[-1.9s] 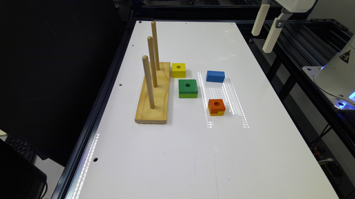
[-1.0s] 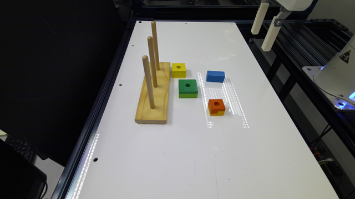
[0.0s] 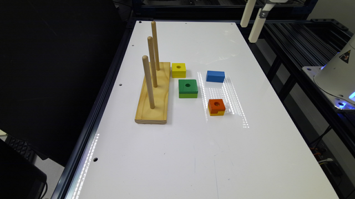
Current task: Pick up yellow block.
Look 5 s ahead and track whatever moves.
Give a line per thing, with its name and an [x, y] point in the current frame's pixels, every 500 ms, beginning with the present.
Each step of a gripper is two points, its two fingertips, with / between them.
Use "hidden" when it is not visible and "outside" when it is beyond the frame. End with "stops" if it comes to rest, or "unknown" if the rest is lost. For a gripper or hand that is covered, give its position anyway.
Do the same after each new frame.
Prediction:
white robot gripper: [252, 41]/[243, 26] [239, 38]/[231, 23] [225, 38]/[220, 24] [215, 36]/[211, 22] [207, 36]/[203, 22] [199, 37]/[195, 23] [193, 37]/[190, 23] [191, 37]/[189, 23] [190, 42]/[188, 28] [188, 50]/[186, 36] [187, 56]/[185, 41]

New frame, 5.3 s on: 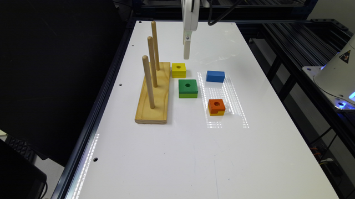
white robot gripper: [186, 58]/[185, 44] [183, 60]/[182, 46] [181, 67]/[181, 52] [181, 71]/[181, 55] [180, 72]/[179, 57] [177, 75]/[177, 60] [177, 79]/[177, 64] [177, 81]/[177, 66] stops

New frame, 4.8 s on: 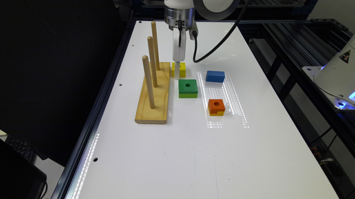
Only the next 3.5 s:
yellow block: [179, 70] [179, 70] [178, 69] [178, 67] [178, 61] [179, 49] [180, 38] [181, 26]
white robot gripper: [177, 78]/[177, 69] [177, 78]/[177, 69] [177, 78]/[177, 69] [176, 76]/[176, 67] [176, 70]/[176, 61] [177, 58]/[177, 50] [178, 47]/[178, 39] [179, 35]/[179, 28]

